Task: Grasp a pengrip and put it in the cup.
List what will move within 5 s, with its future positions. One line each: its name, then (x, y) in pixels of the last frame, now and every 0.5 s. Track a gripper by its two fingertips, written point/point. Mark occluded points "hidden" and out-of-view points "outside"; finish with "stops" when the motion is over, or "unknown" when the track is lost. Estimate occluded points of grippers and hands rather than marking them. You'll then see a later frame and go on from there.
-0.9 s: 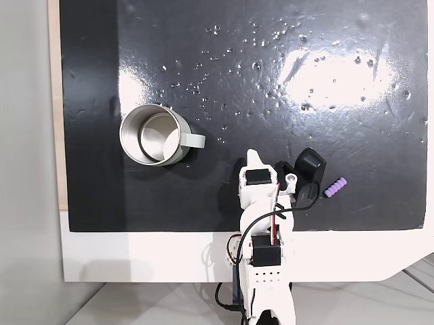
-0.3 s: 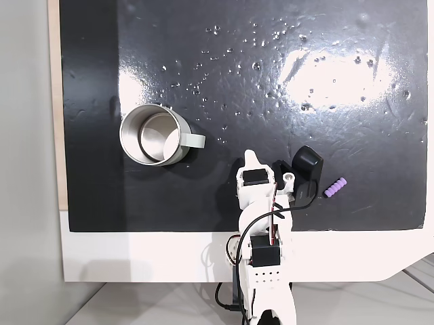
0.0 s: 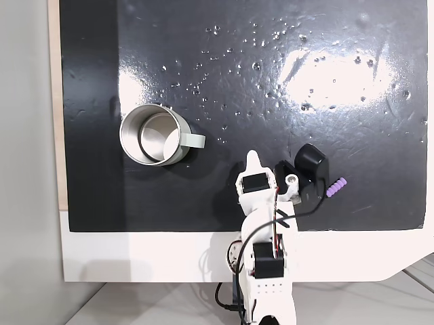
purple pen grip: (336, 188) hidden (336, 188) (336, 188) (336, 188) (336, 188) (336, 188) (336, 188) (335, 188) hidden (264, 158)
gripper: (259, 153)/(259, 153) (286, 177)/(286, 177) (325, 200)/(325, 200) (353, 204)/(347, 190) (353, 199)/(346, 183) (347, 198)/(341, 183) (347, 194)/(341, 181) (345, 194)/(339, 180) (346, 187)/(344, 184) (341, 173)/(340, 172) (286, 156)/(286, 156)

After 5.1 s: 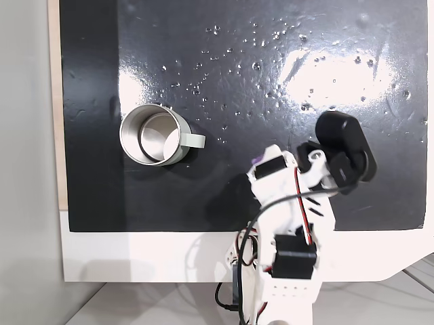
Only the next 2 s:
gripper: (277, 150)/(277, 149) (197, 135)/(196, 135) (170, 121)/(169, 121) (159, 127)/(153, 122) (159, 130)/(146, 118)

